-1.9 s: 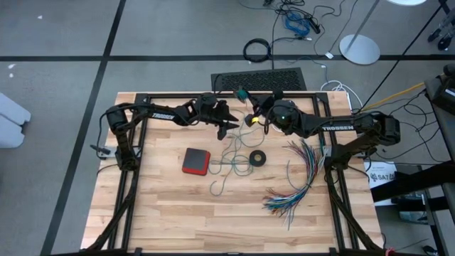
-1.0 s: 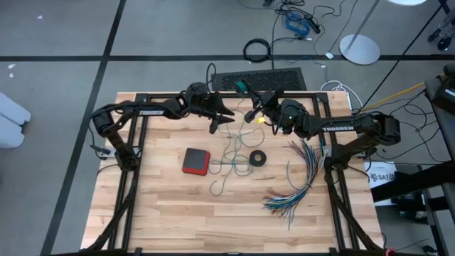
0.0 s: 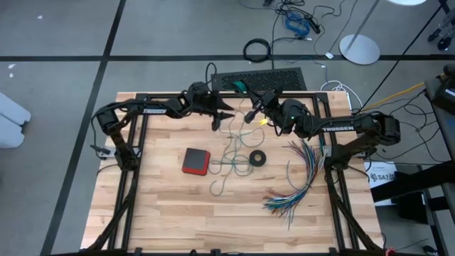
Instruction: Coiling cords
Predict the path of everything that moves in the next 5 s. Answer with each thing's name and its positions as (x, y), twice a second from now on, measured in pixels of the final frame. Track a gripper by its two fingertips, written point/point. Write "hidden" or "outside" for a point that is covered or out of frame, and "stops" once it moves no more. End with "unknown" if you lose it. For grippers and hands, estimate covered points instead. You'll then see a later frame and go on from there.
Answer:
green cord winder: (240, 88) (240, 88) (240, 87) (240, 87) (240, 87) (236, 94) (233, 103) (235, 109) (244, 109) (249, 110) (252, 104)
robot's left gripper: (234, 110)/(234, 116) (231, 112)/(231, 117) (226, 104)/(226, 109) (227, 112)/(225, 117) (231, 115)/(229, 122) (230, 113)/(230, 114) (225, 104)/(225, 105) (221, 96)/(221, 96) (222, 96)/(222, 96) (225, 94)/(225, 94) (232, 98)/(232, 98)
robot's right gripper: (246, 87)/(246, 87) (247, 87)/(247, 87) (246, 88)/(246, 88) (246, 88)/(246, 88) (246, 88)/(246, 88) (241, 94)/(241, 94) (243, 105)/(243, 105) (240, 109)/(240, 109) (249, 108)/(249, 108) (254, 108)/(254, 108) (259, 104)/(259, 104)

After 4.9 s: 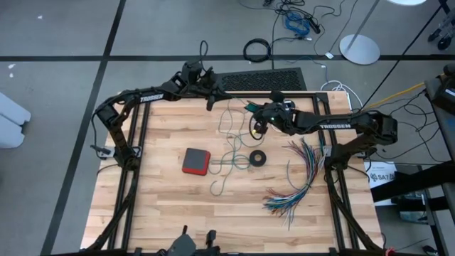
green cord winder: (252, 107) (252, 90) (246, 85) (242, 85) (243, 91) (246, 99) stops
robot's left gripper: (231, 97)/(231, 97) (237, 105)/(237, 105) (245, 99)/(245, 99) (247, 103)/(247, 103) (243, 96)/(243, 96) (241, 93)/(241, 93) (242, 96)/(242, 100) (246, 107)/(245, 111) (251, 115)/(250, 123) (251, 116)/(251, 122) (248, 115)/(248, 115)
robot's right gripper: (257, 105)/(257, 105) (259, 91)/(259, 91) (253, 84)/(253, 84) (248, 83)/(248, 83) (248, 89)/(248, 89) (253, 100)/(253, 100) (254, 94)/(254, 94) (256, 94)/(256, 94) (255, 94)/(255, 94) (255, 95)/(255, 95) (253, 98)/(253, 98)

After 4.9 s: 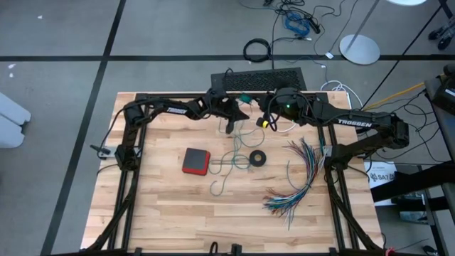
green cord winder: (245, 99) (249, 102) (252, 105) (255, 107) (252, 103) (248, 98) (244, 89) (239, 81) (237, 82) (237, 85) (237, 89)
robot's left gripper: (249, 118)/(249, 118) (243, 109)/(243, 109) (242, 103)/(242, 103) (235, 95)/(235, 95) (235, 96)/(235, 96) (242, 105)/(242, 105) (249, 105)/(249, 105) (250, 98)/(250, 98) (247, 92)/(247, 92) (243, 93)/(243, 93) (243, 94)/(243, 98)
robot's right gripper: (254, 96)/(254, 96) (256, 108)/(256, 108) (263, 109)/(263, 109) (263, 105)/(263, 105) (263, 108)/(263, 108) (257, 97)/(257, 97) (251, 88)/(251, 88) (246, 84)/(246, 84) (245, 77)/(245, 77) (244, 86)/(244, 86) (244, 88)/(244, 88)

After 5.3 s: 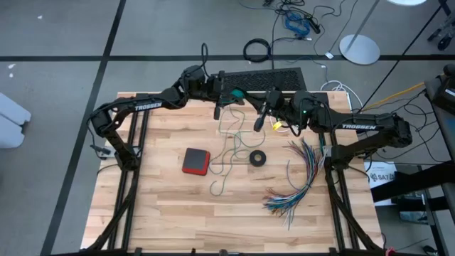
green cord winder: (237, 95) (241, 102) (242, 102) (242, 102) (242, 102) (242, 102) (247, 104) (251, 102) (251, 101) (249, 97) (247, 93)
robot's left gripper: (242, 96)/(241, 100) (239, 100)/(238, 104) (242, 107)/(241, 111) (242, 108)/(240, 113) (246, 116)/(244, 121) (247, 114)/(247, 114) (241, 100)/(241, 100) (240, 100)/(240, 100) (240, 102)/(240, 102) (240, 102)/(240, 102) (245, 103)/(245, 103)
robot's right gripper: (245, 94)/(245, 94) (249, 100)/(249, 100) (250, 100)/(250, 100) (250, 101)/(250, 101) (250, 101)/(250, 101) (250, 101)/(250, 101) (255, 103)/(255, 103) (259, 101)/(259, 101) (260, 99)/(260, 99) (260, 98)/(260, 98) (256, 95)/(256, 95)

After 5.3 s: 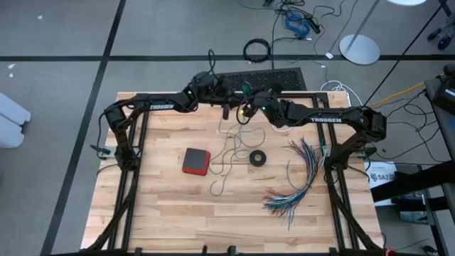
green cord winder: (246, 90) (244, 86) (243, 83) (244, 80) (245, 82) (245, 87) (245, 92) (245, 96) (245, 98) stops
robot's left gripper: (248, 102)/(248, 102) (250, 96)/(251, 96) (250, 96)/(251, 96) (249, 87)/(249, 87) (249, 90)/(250, 93) (249, 106)/(248, 109) (244, 114)/(242, 117) (248, 120)/(246, 123) (244, 123)/(242, 126) (241, 125)/(239, 128) (241, 115)/(239, 120)
robot's right gripper: (254, 88)/(254, 88) (248, 82)/(248, 82) (247, 81)/(247, 81) (245, 79)/(245, 79) (244, 83)/(244, 83) (243, 88)/(243, 88) (244, 96)/(244, 96) stops

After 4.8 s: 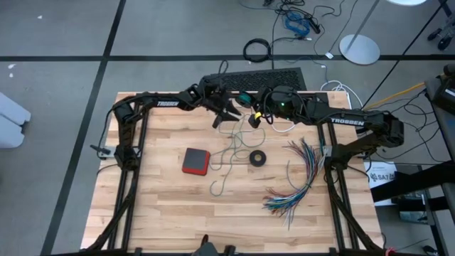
green cord winder: (245, 100) (245, 100) (245, 100) (244, 100) (245, 104) (250, 107) (256, 109) (260, 111) (257, 107) (253, 104) (253, 103)
robot's left gripper: (241, 116)/(239, 121) (243, 119)/(241, 124) (243, 117)/(242, 121) (241, 115)/(240, 119) (238, 113)/(238, 113) (237, 111)/(237, 111) (237, 110)/(237, 110) (239, 110)/(239, 110) (246, 120)/(246, 120) (253, 123)/(253, 123) (252, 124)/(252, 124)
robot's right gripper: (246, 99)/(246, 99) (245, 98)/(245, 98) (245, 98)/(245, 98) (245, 98)/(245, 98) (246, 104)/(246, 104) (255, 114)/(255, 114) (262, 120)/(262, 120) (266, 116)/(266, 116) (263, 105)/(263, 105) (257, 100)/(257, 100) (255, 106)/(255, 106)

